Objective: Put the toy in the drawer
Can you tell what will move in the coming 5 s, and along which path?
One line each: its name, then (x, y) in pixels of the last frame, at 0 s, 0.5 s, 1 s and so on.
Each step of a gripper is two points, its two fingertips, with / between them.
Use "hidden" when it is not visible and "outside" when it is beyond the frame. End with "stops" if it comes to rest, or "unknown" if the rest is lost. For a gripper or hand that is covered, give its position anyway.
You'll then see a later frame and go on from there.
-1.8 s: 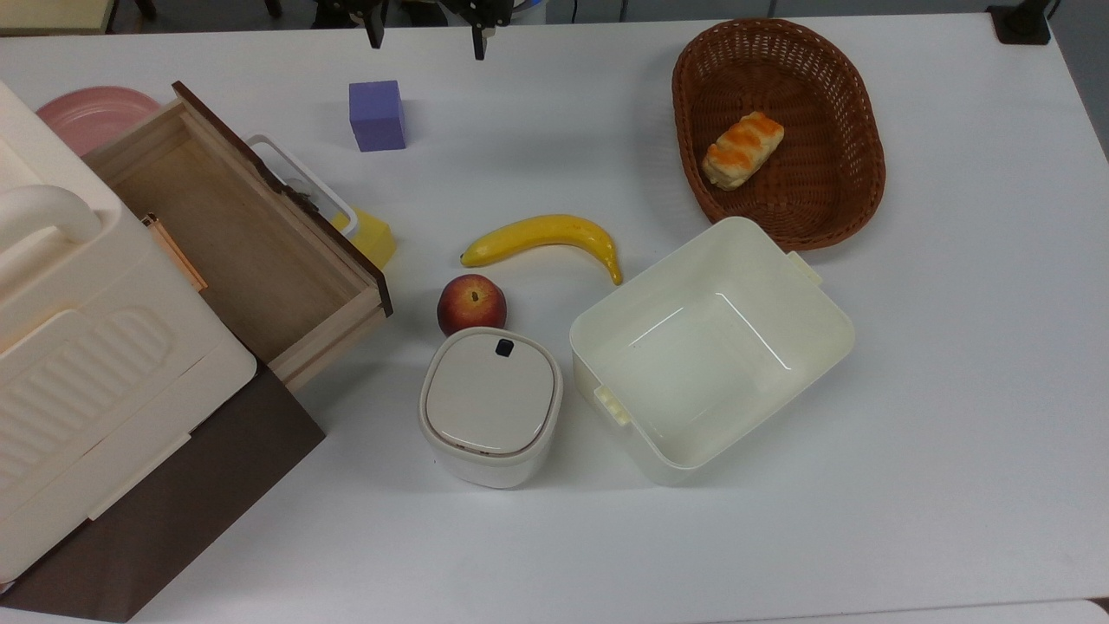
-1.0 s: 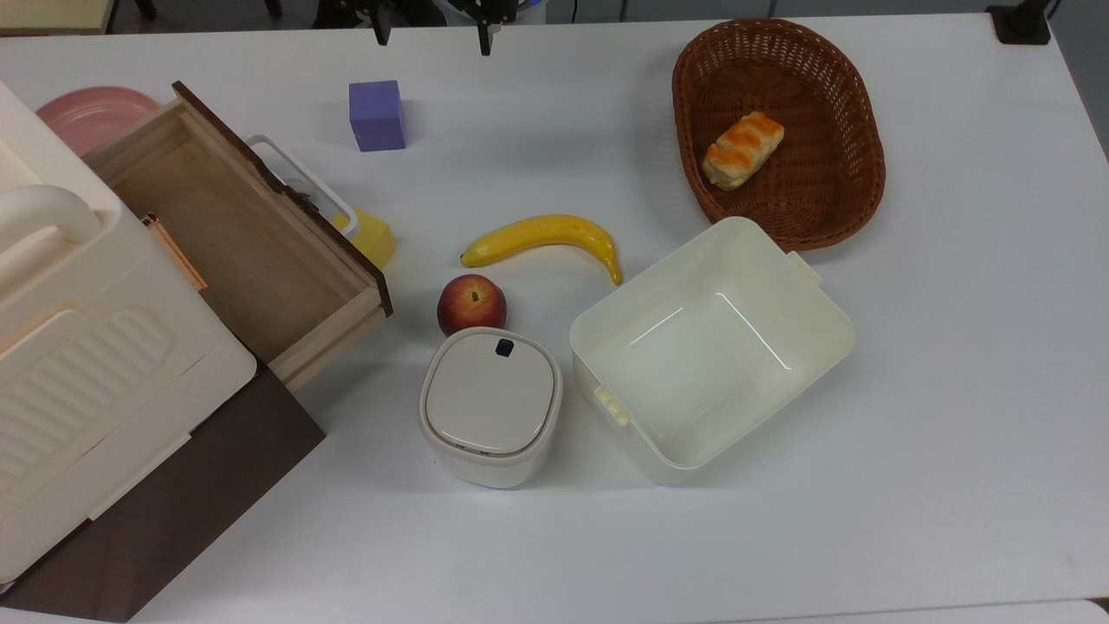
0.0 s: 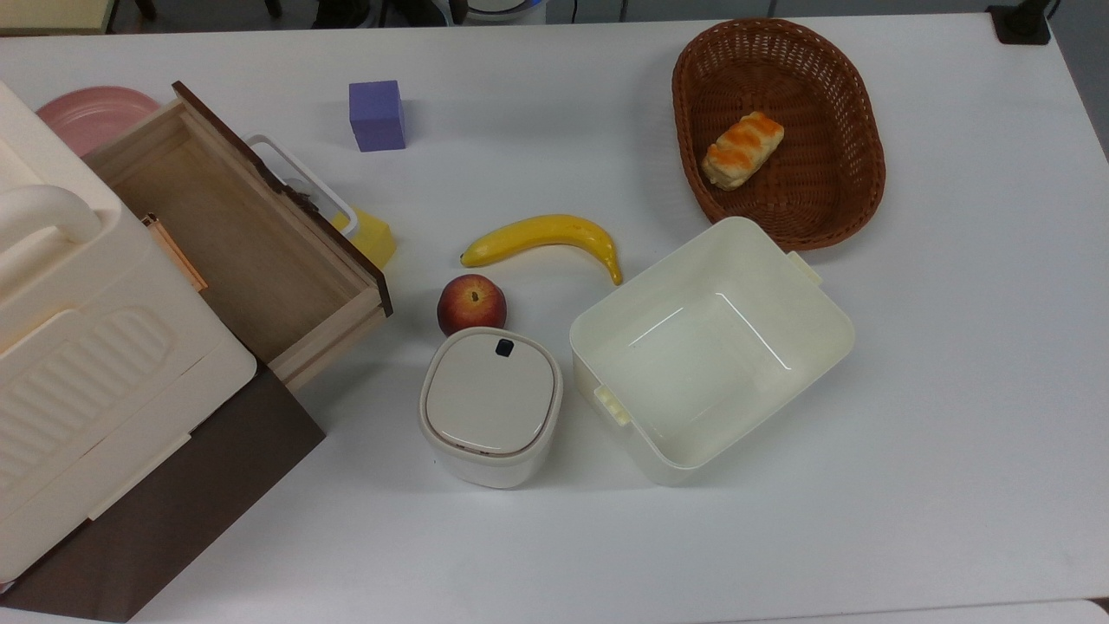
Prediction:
gripper: (367, 5)/(456, 18) (380, 39)/(453, 63) (333, 45)/(381, 86) (307, 71)/(350, 116) (309, 101)/(352, 149) (292, 125)/(336, 178) (277, 129)/(319, 183) (273, 140)/(315, 193) (267, 145)/(310, 198) (263, 152)/(306, 205) (263, 157)/(304, 208)

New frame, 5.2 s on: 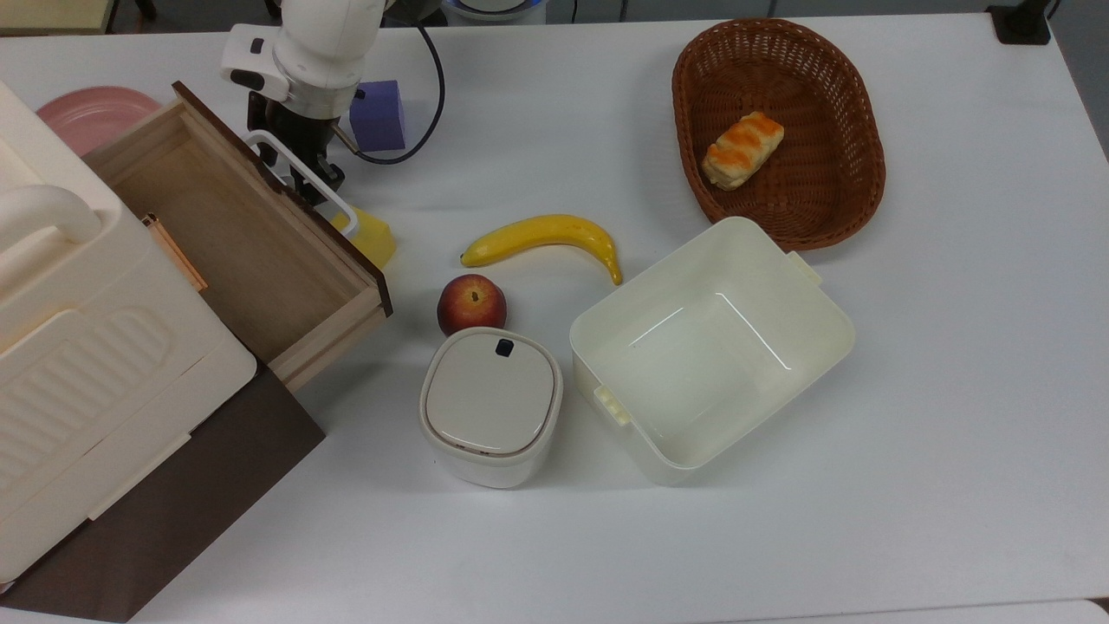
gripper: (267, 168)/(298, 206) (270, 184)/(285, 203) (271, 189)/(280, 200) (256, 165)/(301, 214) (253, 163)/(301, 214) (243, 168)/(291, 220) (243, 172)/(292, 223) (243, 180)/(287, 226) (249, 198)/(271, 220) (248, 198)/(271, 219) (277, 198)/(301, 218)

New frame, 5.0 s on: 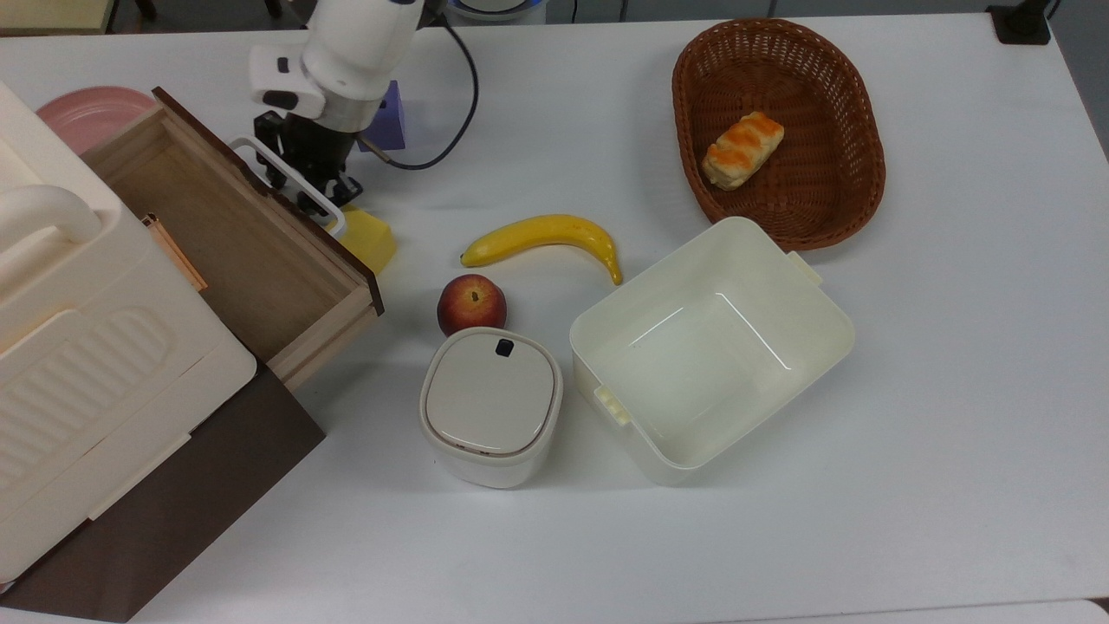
panda plush toy: hidden (338, 210) (386, 208) (399, 204) (421, 201) (342, 190) (245, 183) (204, 192) (188, 192) (187, 202) (195, 215)
yellow cube: (360, 244) (382, 251) (430, 263) stops
gripper: (276, 198)/(300, 218) (321, 201)/(348, 220) (375, 206)/(404, 222) (387, 200)/(419, 216) (408, 196)/(443, 213) (333, 184)/(368, 201) (235, 173)/(267, 191) (200, 183)/(231, 202) (182, 181)/(213, 201) (180, 193)/(209, 213) (181, 194)/(211, 215)

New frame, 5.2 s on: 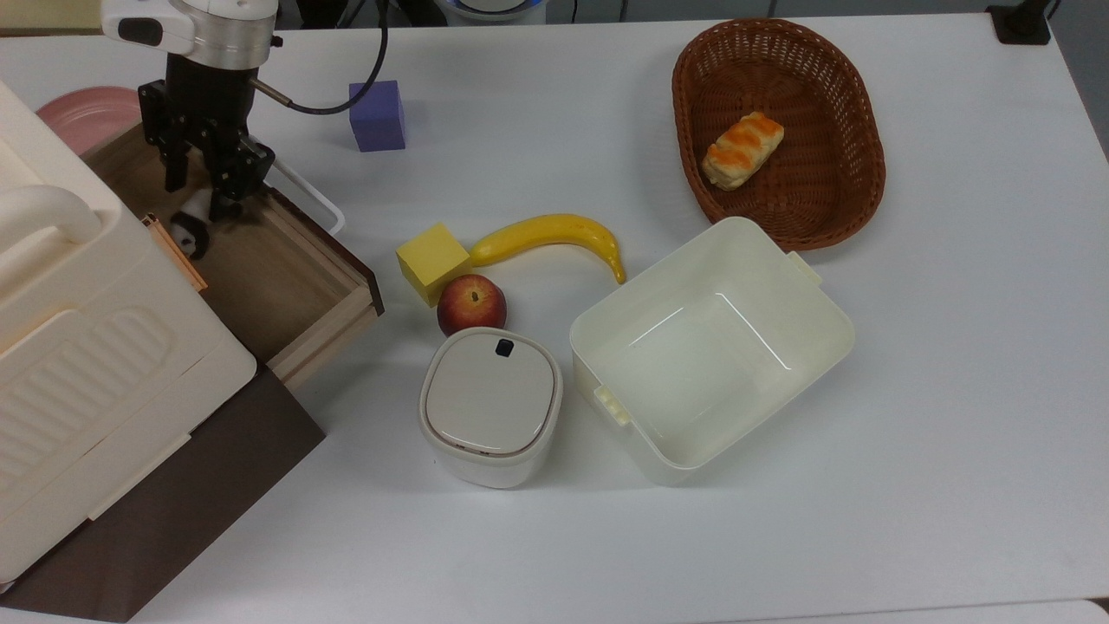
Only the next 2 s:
gripper: (177, 190)/(216, 217) (163, 173)/(231, 218) (165, 144)/(235, 191) (323, 115)/(406, 153) (406, 52)/(501, 68)

